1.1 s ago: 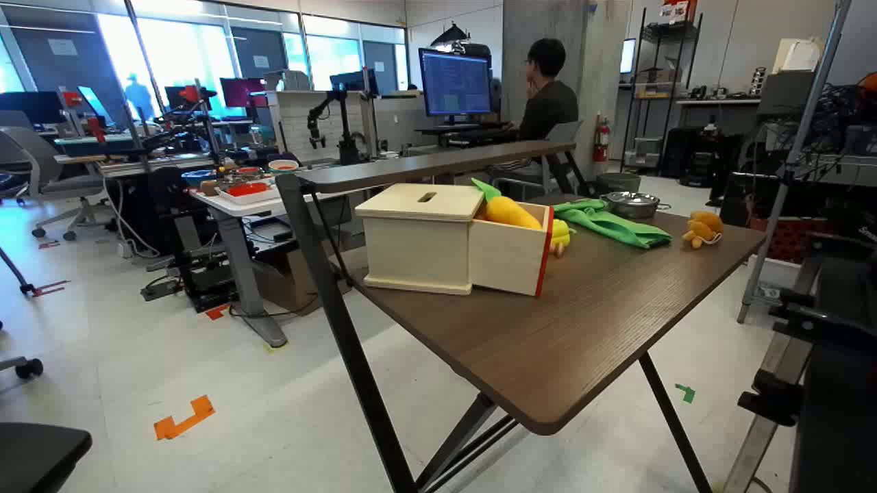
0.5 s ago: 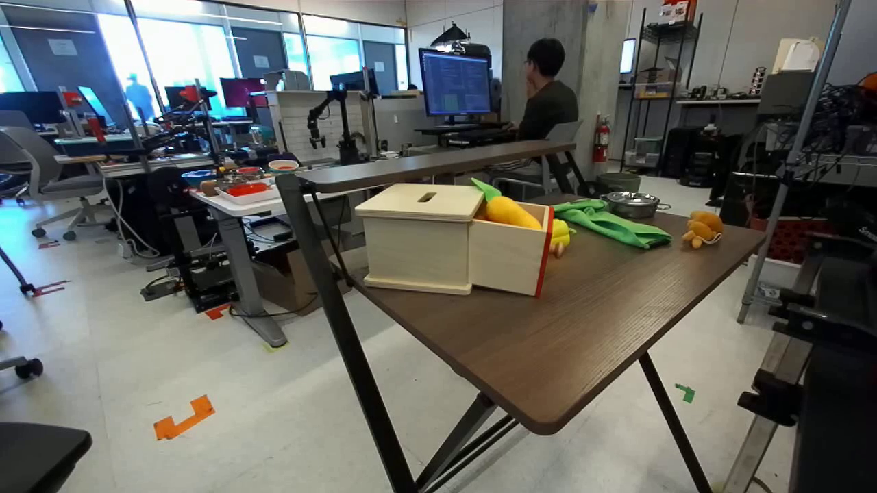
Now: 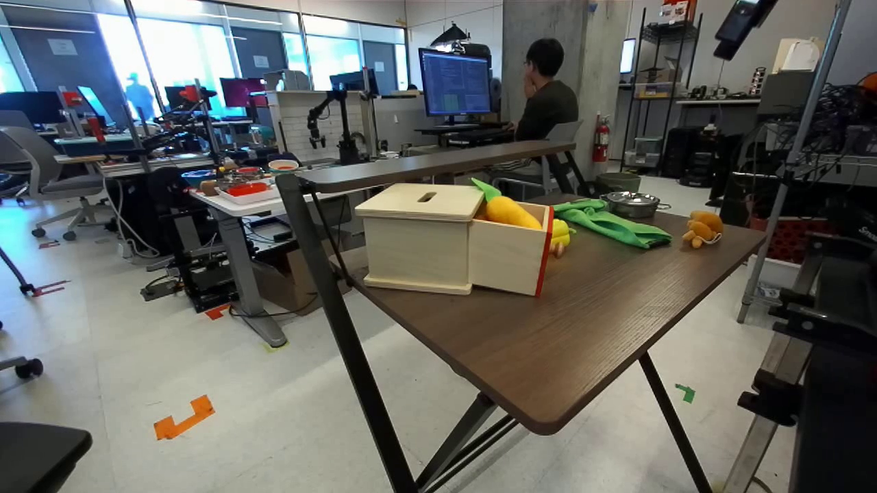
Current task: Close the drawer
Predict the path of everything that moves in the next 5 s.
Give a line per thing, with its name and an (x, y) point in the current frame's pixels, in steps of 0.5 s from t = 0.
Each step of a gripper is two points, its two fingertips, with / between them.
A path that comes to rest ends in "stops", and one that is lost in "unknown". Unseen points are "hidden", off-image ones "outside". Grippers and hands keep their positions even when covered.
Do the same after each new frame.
wooden drawer with red front: (506, 248) (506, 248) (506, 248) (506, 248) (506, 248) (506, 248) (505, 248) (504, 248) (502, 248) (492, 246) (476, 244)
gripper: (724, 56)/(727, 42) (667, 132)/(679, 119) (649, 212)/(656, 219) (641, 218)/(650, 226) (628, 221)/(641, 231) (617, 223)/(626, 241) (591, 226)/(596, 248) (566, 235)/(567, 257) (552, 236)/(553, 258) (541, 228)/(540, 250) (528, 222)/(525, 243)

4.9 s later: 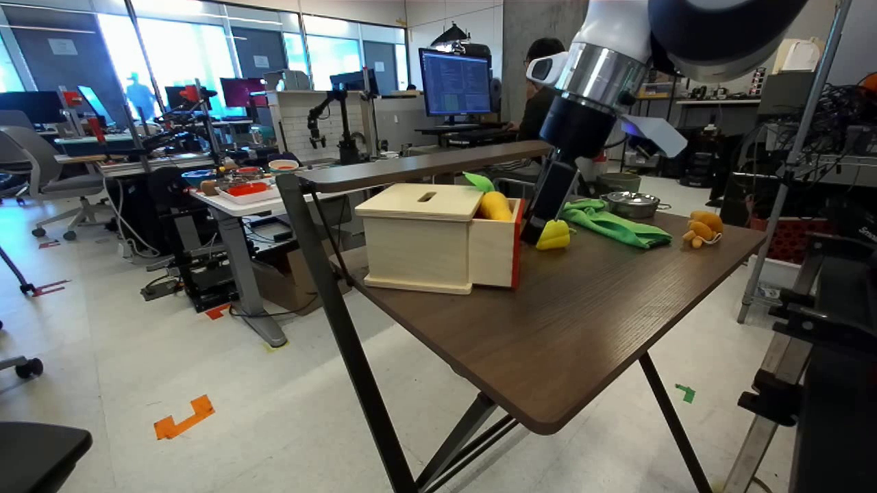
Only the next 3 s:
wooden drawer with red front: (480, 244) (468, 243) (459, 242) stops
gripper: (529, 220)/(527, 241) (518, 225)/(513, 245) (509, 224)/(505, 245) (505, 223)/(500, 243) (501, 224)/(496, 244) (502, 225)/(496, 244) (506, 220)/(497, 233)

